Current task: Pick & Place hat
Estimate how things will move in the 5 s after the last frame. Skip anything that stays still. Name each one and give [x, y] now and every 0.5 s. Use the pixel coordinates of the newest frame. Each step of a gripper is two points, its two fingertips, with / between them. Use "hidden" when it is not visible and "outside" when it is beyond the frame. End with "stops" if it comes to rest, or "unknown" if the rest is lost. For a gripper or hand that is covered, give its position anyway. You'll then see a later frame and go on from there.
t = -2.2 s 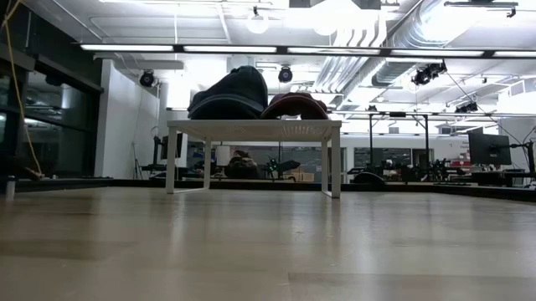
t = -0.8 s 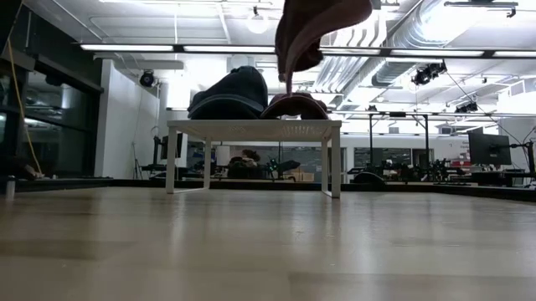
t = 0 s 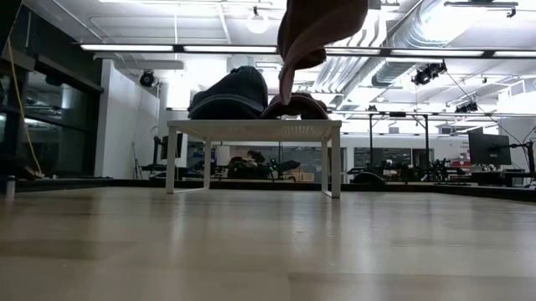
maroon baseball cap: [316, 28] [308, 33] [311, 33] [318, 31] [324, 28] [328, 28] [307, 7] [297, 5] [305, 23] [301, 43] [296, 50]
robot's right gripper: outside outside outside outside outside outside outside outside outside [301, 7]/[301, 7] [298, 9]/[298, 9]

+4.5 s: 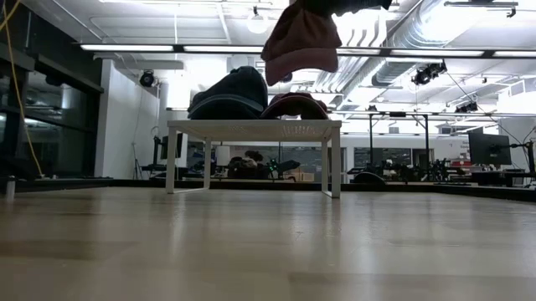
maroon baseball cap: [301, 43] [296, 50] [292, 61] [292, 73] [294, 84] [296, 90] [297, 89] [298, 87] stops
robot's right gripper: [301, 7]/[301, 7] [298, 9]/[298, 9] [293, 21]/[293, 21] [291, 40]/[291, 40] [292, 69]/[292, 69] [292, 84]/[292, 84] [294, 76]/[293, 80] [299, 54]/[298, 62] [300, 43]/[300, 51] [310, 12]/[310, 22] outside

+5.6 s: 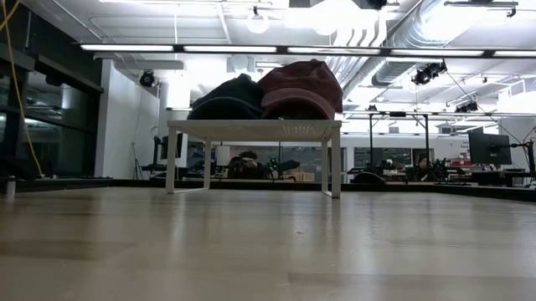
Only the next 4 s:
robot's left gripper: outside outside [126, 34]/[123, 19] [128, 42]/[128, 29] [126, 56]/[127, 44] [120, 76]/[120, 66] [122, 46]/[121, 45] [124, 34]/[124, 34] [122, 91]/[122, 91]
robot's right gripper: outside [338, 9]/[338, 9] [382, 31]/[382, 31] [418, 34]/[418, 34] [412, 71]/[412, 71] [416, 83]/[416, 83] stops

